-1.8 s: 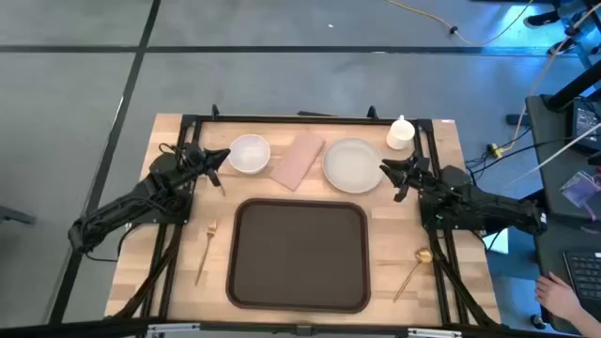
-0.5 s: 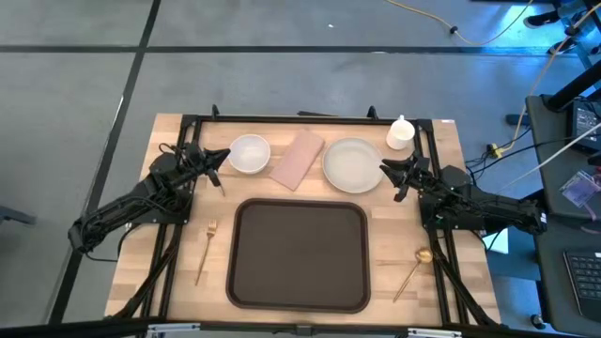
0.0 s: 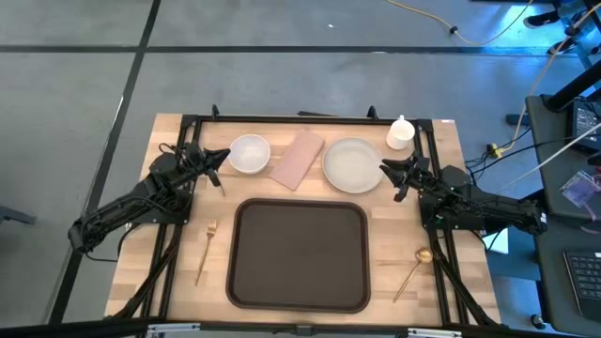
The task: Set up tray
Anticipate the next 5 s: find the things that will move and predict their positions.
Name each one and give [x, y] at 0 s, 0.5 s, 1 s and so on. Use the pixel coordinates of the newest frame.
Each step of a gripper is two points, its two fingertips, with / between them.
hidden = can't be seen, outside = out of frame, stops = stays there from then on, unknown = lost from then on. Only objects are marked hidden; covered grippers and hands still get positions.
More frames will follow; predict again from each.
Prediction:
robot's right gripper: [380, 166]/[382, 161] [380, 166]/[382, 161] [380, 166]/[382, 161] [381, 163]/[383, 160] [383, 161]/[383, 159] [404, 145]/[403, 138] [416, 116]/[428, 112] [426, 111]/[449, 114] [411, 120]/[433, 122] [410, 121]/[432, 124] [392, 123]/[409, 133]

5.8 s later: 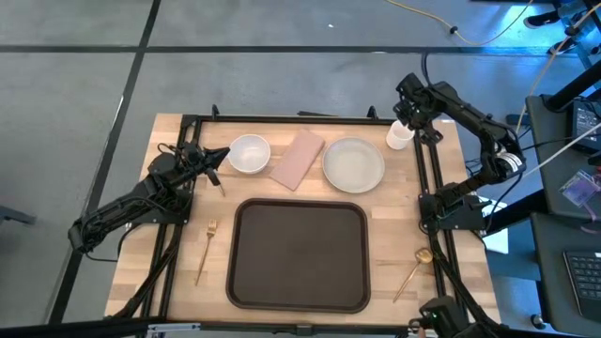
white mug: [400, 134] [400, 136] [398, 138] [390, 142] [373, 139] [341, 146] [325, 175] [338, 194] [347, 208] [350, 215] [352, 218]
robot's right gripper: [406, 127]/[418, 141] [403, 137]/[411, 146] [407, 143]/[409, 145] [406, 147]/[406, 147] [387, 134]/[387, 134] [343, 126]/[343, 126] [317, 172]/[316, 172] [328, 198]/[328, 197] [339, 200]/[339, 200] [341, 210]/[341, 210] [340, 213]/[339, 212]

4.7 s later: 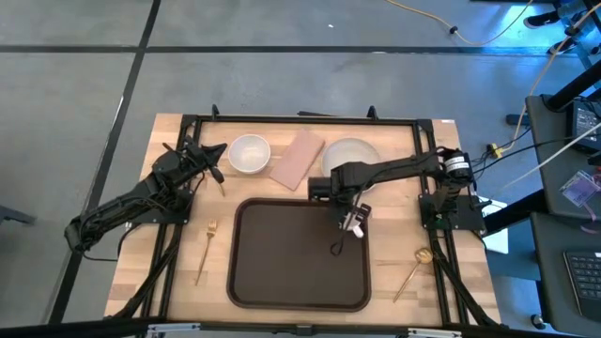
light grey plate: [352, 165] [352, 165] [352, 165] [352, 165] [352, 165] [352, 165] [352, 165] [352, 165] [353, 165] [346, 157] [319, 115]
robot's right gripper: [338, 212]/[337, 212] [342, 214]/[339, 213] [344, 215]/[336, 211] [349, 204]/[341, 198] [343, 181]/[344, 172] [381, 143]/[390, 141] [377, 156]/[385, 157] [378, 164]/[386, 165] [376, 167]/[383, 168] [374, 162]/[375, 162] [343, 110]/[343, 110]

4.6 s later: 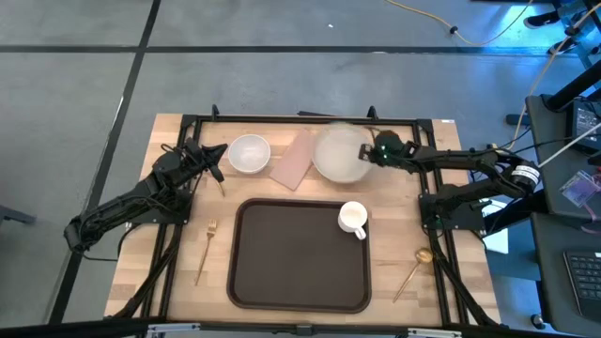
light grey plate: [342, 153] [313, 105] [293, 156] [276, 225] [275, 243] [275, 254] stops
robot's right gripper: [367, 153]/[368, 153] [336, 99]/[336, 99] [307, 123]/[307, 123] [280, 197]/[280, 197] [281, 221]/[281, 221] [270, 223]/[270, 223] [269, 225]/[269, 225] [279, 225]/[279, 225] [280, 226]/[280, 223] [277, 212]/[279, 206] [309, 168]/[312, 161]

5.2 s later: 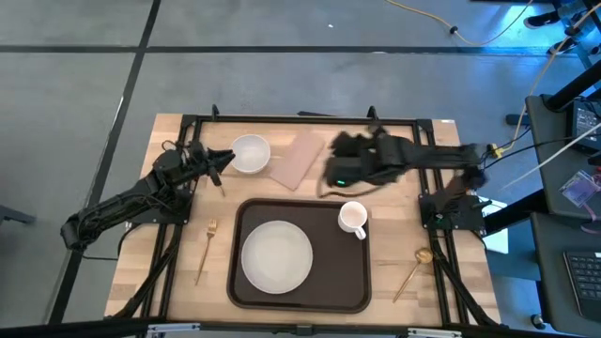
white bowl: [249, 154] [249, 154] [249, 154] [248, 154] [246, 153] [249, 165] [260, 194] [270, 223] [272, 235] [273, 247] [273, 252]
robot's left gripper: [234, 152]/[236, 155] [239, 150]/[243, 157] [258, 160]/[258, 169] [255, 163]/[256, 172] [255, 168]/[255, 168] [267, 172]/[267, 172] [264, 221]/[264, 221] [261, 247]/[261, 247] [268, 266]/[267, 267] [265, 272]/[265, 272] [266, 273]/[264, 276]
robot's right gripper: [345, 149]/[350, 143] [369, 163]/[374, 160] [368, 170]/[373, 166] [368, 169]/[373, 165] [369, 168]/[373, 164] [368, 158]/[373, 154] [362, 152]/[367, 149] [356, 154]/[362, 151] [355, 157]/[360, 155] stops

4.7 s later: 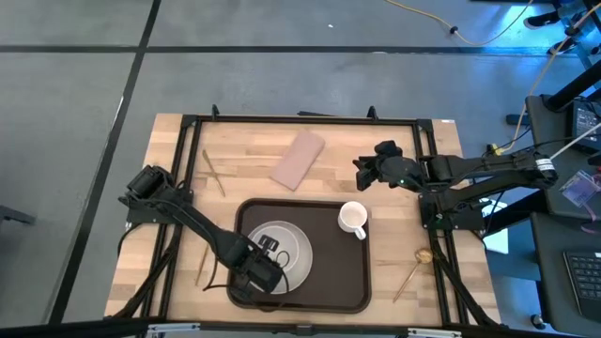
robot's left gripper: [265, 273]/[264, 274] [267, 272]/[264, 276] [265, 266]/[260, 273] [258, 223]/[257, 233] [238, 188]/[240, 195] [259, 164]/[261, 169] [272, 161]/[273, 165] [272, 164]/[269, 175] [277, 169]/[272, 179] [275, 175]/[272, 180] [275, 181]/[275, 181]
robot's right gripper: [354, 162]/[359, 159] [354, 162]/[359, 159] [354, 162]/[359, 159] [352, 167]/[357, 164] [346, 165]/[350, 163] [337, 143]/[342, 143] [333, 132]/[337, 131] stops

